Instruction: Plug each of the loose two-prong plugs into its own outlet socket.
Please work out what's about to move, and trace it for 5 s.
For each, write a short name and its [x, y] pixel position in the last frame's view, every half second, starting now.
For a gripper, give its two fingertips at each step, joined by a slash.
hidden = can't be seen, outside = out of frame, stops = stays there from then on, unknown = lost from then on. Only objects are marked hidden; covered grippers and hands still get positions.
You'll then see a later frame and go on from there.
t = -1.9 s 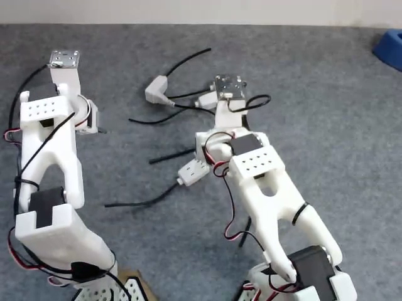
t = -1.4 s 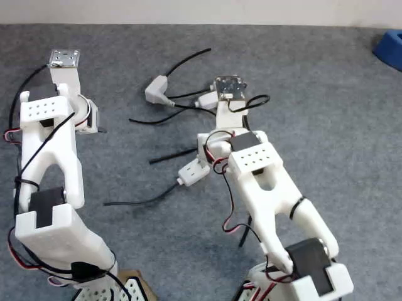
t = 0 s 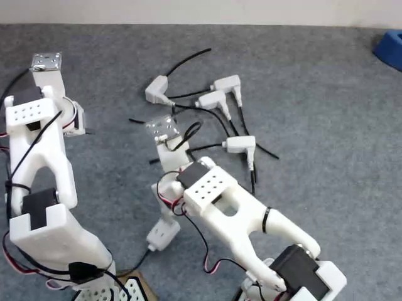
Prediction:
white outlet socket with black cord: [163, 235] [206, 244] [207, 250] [208, 256] [208, 256] [208, 256] [208, 256] [208, 256] [208, 256] hidden hidden
white two-prong plug with black cord: [170, 209] [205, 203] hidden hidden hidden hidden hidden hidden hidden hidden hidden
left gripper: [94, 132]/[64, 136] [87, 135]/[58, 139] [126, 167]/[106, 163] [165, 199]/[154, 187] [187, 246]/[185, 230] [199, 268]/[200, 252] [193, 241]/[189, 225] [197, 255]/[193, 227] [196, 277]/[195, 236] [186, 241]/[185, 215] [173, 199]/[170, 186]
right gripper: [163, 204]/[178, 199] [197, 198]/[212, 193] [221, 194]/[236, 191] [245, 191]/[260, 190] [258, 193]/[273, 193] [264, 191]/[280, 193] [295, 186]/[309, 192] [324, 192]/[337, 201] [344, 199]/[355, 210] [334, 198]/[346, 207] [313, 196]/[326, 202]

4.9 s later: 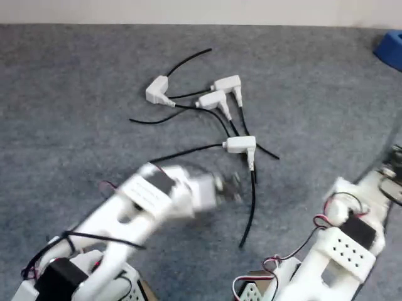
white two-prong plug with black cord: hidden hidden hidden hidden hidden hidden [190, 114] [189, 115] [190, 117] [202, 121] [199, 127]
left gripper: [178, 211]/[176, 198] [158, 173]/[153, 162] [151, 169]/[145, 159] [159, 170]/[152, 160] [175, 177]/[167, 166] [183, 158]/[158, 155] [191, 139]/[148, 145] [194, 132]/[143, 142] [189, 134]/[138, 143] [165, 139]/[120, 147] [113, 150]/[103, 149]
right gripper: [326, 196]/[339, 204] [278, 187]/[293, 190] [246, 169]/[261, 170] [217, 158]/[232, 157] [219, 151]/[234, 150] [205, 133]/[220, 133] [191, 115]/[206, 116] [184, 108]/[199, 111] [185, 111]/[200, 112] [196, 115]/[212, 116] [193, 121]/[209, 121]

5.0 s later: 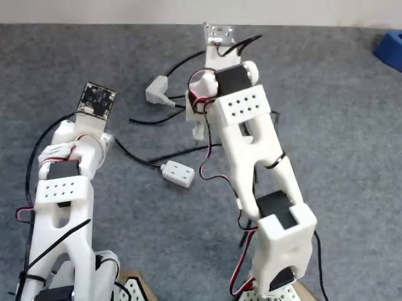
white two-prong plug with black cord: [199, 127] [192, 165] [193, 164] [208, 135] [184, 140] [177, 148] [177, 148] [190, 139] [202, 150] [200, 163] [204, 164]
left gripper: [113, 150]/[103, 149] [100, 157]/[90, 155] [101, 158]/[91, 156] [178, 172]/[135, 152] [184, 165]/[133, 130] [183, 163]/[131, 126] [180, 164]/[130, 127] [168, 165]/[117, 132] [151, 162]/[96, 136] [143, 159]/[87, 135] [142, 161]/[98, 140]
right gripper: [193, 121]/[209, 121] [187, 159]/[202, 158] [189, 159]/[204, 159] [203, 129]/[218, 129] [179, 133]/[194, 133] [171, 142]/[186, 141] [171, 142]/[186, 140] [185, 133]/[200, 133] [197, 144]/[212, 145] [196, 158]/[211, 158] [199, 158]/[214, 158]

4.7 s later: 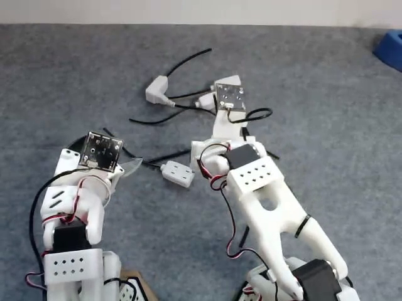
white two-prong plug with black cord: [200, 164] [206, 163] [213, 163] [216, 165] [216, 165] [216, 164] [224, 160] [241, 152] [238, 154] [247, 151] [252, 149]
left gripper: [143, 158]/[87, 135] [141, 163]/[106, 144] [138, 168]/[125, 152] [154, 173]/[150, 157] [165, 174]/[162, 158] [169, 172]/[166, 147] [170, 174]/[166, 139] [163, 182]/[161, 146] [161, 156]/[157, 127] [159, 174]/[157, 134] [165, 184]/[164, 142]
right gripper: [195, 158]/[210, 159] [201, 158]/[216, 158] [207, 157]/[222, 157] [210, 159]/[225, 158] [210, 159]/[225, 158] [210, 158]/[225, 157] [219, 154]/[234, 153] [236, 146]/[251, 147] [232, 148]/[247, 149] [242, 145]/[257, 147] [248, 143]/[263, 146]

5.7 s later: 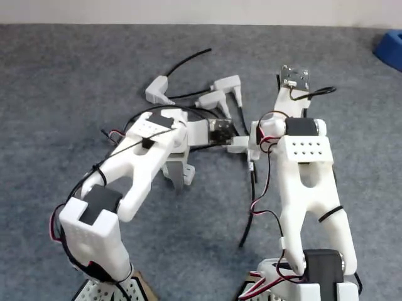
white outlet socket with black cord: [178, 172] [177, 153] [177, 153] [177, 153] [177, 153] [177, 153] [177, 153] [177, 150] [175, 163] [178, 181] [182, 189]
left gripper: [179, 190]/[180, 154] [139, 161]/[131, 132] [130, 179]/[128, 138] [123, 156]/[120, 137] [138, 164]/[139, 137] [157, 169]/[158, 140] [175, 174]/[177, 142] [176, 163]/[180, 140] [172, 176]/[177, 154] [175, 193]/[177, 171] [179, 201]/[181, 180]

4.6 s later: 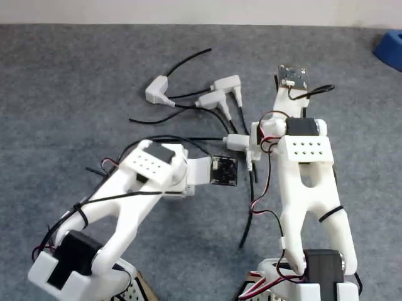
white outlet socket with black cord: [178, 185] [183, 191] [182, 191] [183, 193] [183, 194] [183, 194] [183, 194] [183, 194] [184, 195] stops
white two-prong plug with black cord: [256, 149] [256, 149] [256, 149] [248, 151] [222, 160] [188, 172] [193, 177] [195, 179] [198, 181] [201, 183] [203, 184]
left gripper: [175, 196]/[177, 175] [180, 203]/[182, 181] [179, 203]/[181, 181] [169, 192]/[166, 166] [145, 168]/[133, 149] [117, 154]/[95, 139] [114, 154]/[93, 138] [114, 154]/[93, 138] [111, 153]/[91, 138] [108, 153]/[89, 138] [106, 152]/[88, 139]
right gripper: [251, 142]/[266, 145] [251, 142]/[266, 145] [251, 142]/[266, 145] [244, 145]/[259, 147] [217, 154]/[232, 154] [181, 166]/[196, 164] [187, 172]/[202, 170] [189, 173]/[204, 171] [193, 175]/[208, 174] [196, 177]/[211, 177] [199, 179]/[214, 178]

